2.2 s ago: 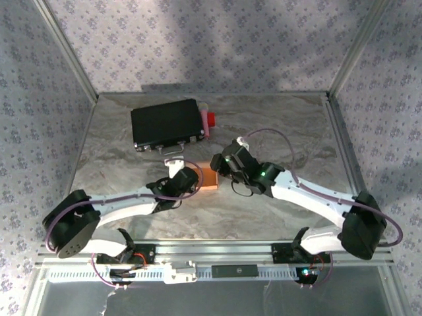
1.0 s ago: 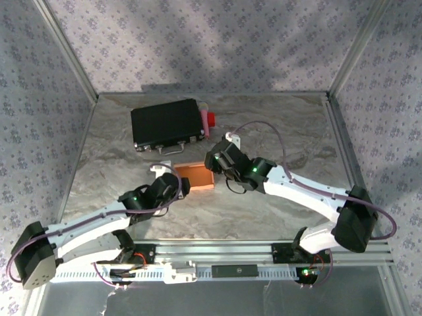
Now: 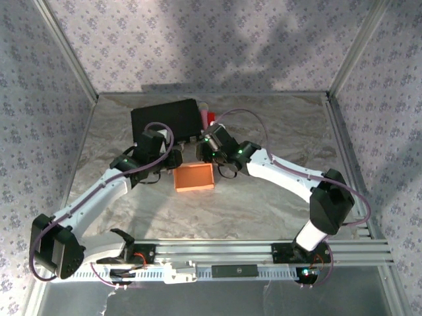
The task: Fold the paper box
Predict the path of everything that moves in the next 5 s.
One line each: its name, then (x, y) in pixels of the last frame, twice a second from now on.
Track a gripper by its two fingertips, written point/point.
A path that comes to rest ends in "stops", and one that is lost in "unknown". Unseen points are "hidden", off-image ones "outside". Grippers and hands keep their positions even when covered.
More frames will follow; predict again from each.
robot's left gripper: (173, 159)/(180, 158) (172, 168)/(178, 167) (173, 176)/(179, 175) (172, 182)/(179, 181) (166, 177)/(176, 175) (174, 181)/(181, 180) (178, 180)/(182, 179) (177, 181)/(180, 180) (175, 181)/(177, 181) (173, 179)/(174, 179) (171, 180)/(171, 179)
robot's right gripper: (200, 152)/(209, 152) (197, 156)/(206, 156) (198, 165)/(207, 164) (202, 174)/(210, 174) (205, 172)/(214, 172) (207, 173)/(215, 173) (208, 172)/(216, 172) (211, 172)/(223, 174) (206, 175)/(217, 179) (207, 180)/(216, 183) (202, 179)/(210, 184)

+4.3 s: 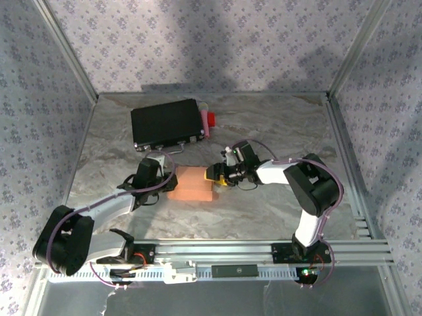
orange paper box: (193, 184) (191, 180) (190, 177) (190, 172) (193, 158) (195, 158) (195, 164) (195, 166) (195, 167) (193, 170) (186, 175)
robot's left gripper: (174, 180)/(176, 180) (171, 180)/(171, 179) (170, 180)/(171, 179) (159, 175)/(170, 169) (158, 176)/(165, 159) (162, 175)/(166, 155) (176, 176)/(178, 157) (176, 176)/(177, 162) (177, 177)/(177, 164) (175, 178)/(175, 168) (169, 185)/(168, 175)
robot's right gripper: (205, 177)/(214, 181) (206, 180)/(215, 184) (200, 181)/(206, 185) (201, 171)/(205, 177) (205, 151)/(207, 158) (210, 158)/(213, 166) (208, 163)/(211, 171) (208, 167)/(211, 175) (207, 165)/(210, 174) (206, 164)/(211, 178) (221, 155)/(232, 164)

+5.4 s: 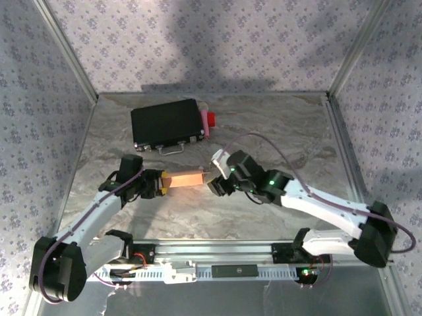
robot's left gripper: (166, 187)/(166, 177) (163, 187)/(163, 176) (163, 184)/(163, 173) (163, 183)/(163, 172) (163, 182)/(163, 172) (163, 185)/(163, 164) (145, 168)/(153, 151) (146, 170)/(156, 169) (153, 178)/(164, 179) (154, 174)/(164, 175) (159, 174)/(165, 174)
robot's right gripper: (210, 182)/(221, 171) (204, 179)/(210, 166) (200, 172)/(203, 166) (201, 172)/(204, 167) (203, 170)/(205, 168) (205, 165)/(205, 164) (205, 161)/(205, 161) stops

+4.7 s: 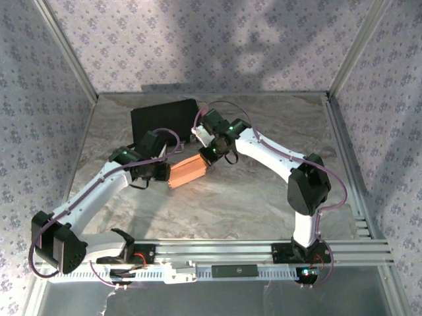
robot's left gripper: (156, 173)/(165, 174) (160, 174)/(165, 174) (163, 173)/(163, 173) (163, 173)/(163, 173) (164, 171)/(164, 171) (164, 170)/(164, 169) (165, 170)/(165, 170) (165, 171)/(165, 170) (164, 173)/(164, 173) (163, 176)/(164, 176) (165, 176)/(165, 176)
robot's right gripper: (205, 159)/(205, 158) (205, 159)/(206, 159) (205, 159)/(205, 159) (203, 161)/(203, 161) (203, 162)/(203, 162) (203, 162)/(203, 162) (204, 162)/(204, 162) (203, 162)/(204, 162) (203, 163)/(203, 163) (202, 166)/(202, 166) (198, 166)/(206, 162)

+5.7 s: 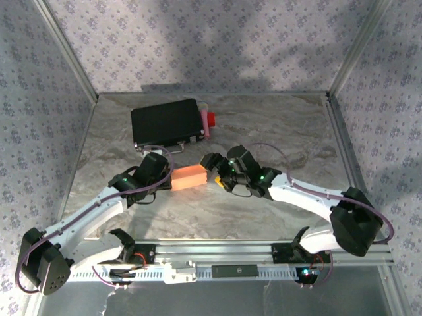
orange paper box: (187, 177) (187, 177) (188, 177) (188, 177) (186, 177) (186, 176) (185, 176) (185, 176) (186, 177) (191, 180) (193, 185)
robot's left gripper: (165, 177)/(166, 177) (165, 177)/(166, 177) (165, 177)/(166, 177) (164, 177)/(166, 177) (158, 174)/(171, 172) (149, 175)/(164, 166) (159, 181)/(167, 175) (161, 182)/(166, 177) (163, 181)/(167, 178) (167, 184)/(170, 182) (170, 199)/(173, 197)
robot's right gripper: (202, 164)/(215, 179) (198, 163)/(204, 181) (202, 163)/(205, 179) (202, 164)/(204, 177) (202, 165)/(204, 177) (202, 166)/(204, 176) (203, 167)/(204, 175) (203, 168)/(204, 174) (203, 169)/(204, 174) (206, 172)/(208, 178) (218, 187)/(221, 192)

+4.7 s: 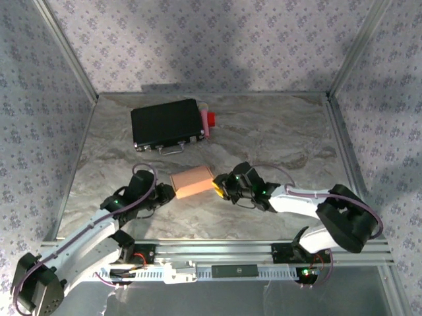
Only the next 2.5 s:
robot's left gripper: (171, 194)/(174, 192) (167, 196)/(172, 193) (112, 165)/(133, 150) (110, 164)/(134, 159) (115, 159)/(138, 155) (114, 154)/(136, 150)
robot's right gripper: (213, 183)/(216, 188) (221, 182)/(226, 190) (285, 143)/(307, 155) (283, 155)/(307, 158) (279, 155)/(302, 155) (281, 155)/(303, 156)

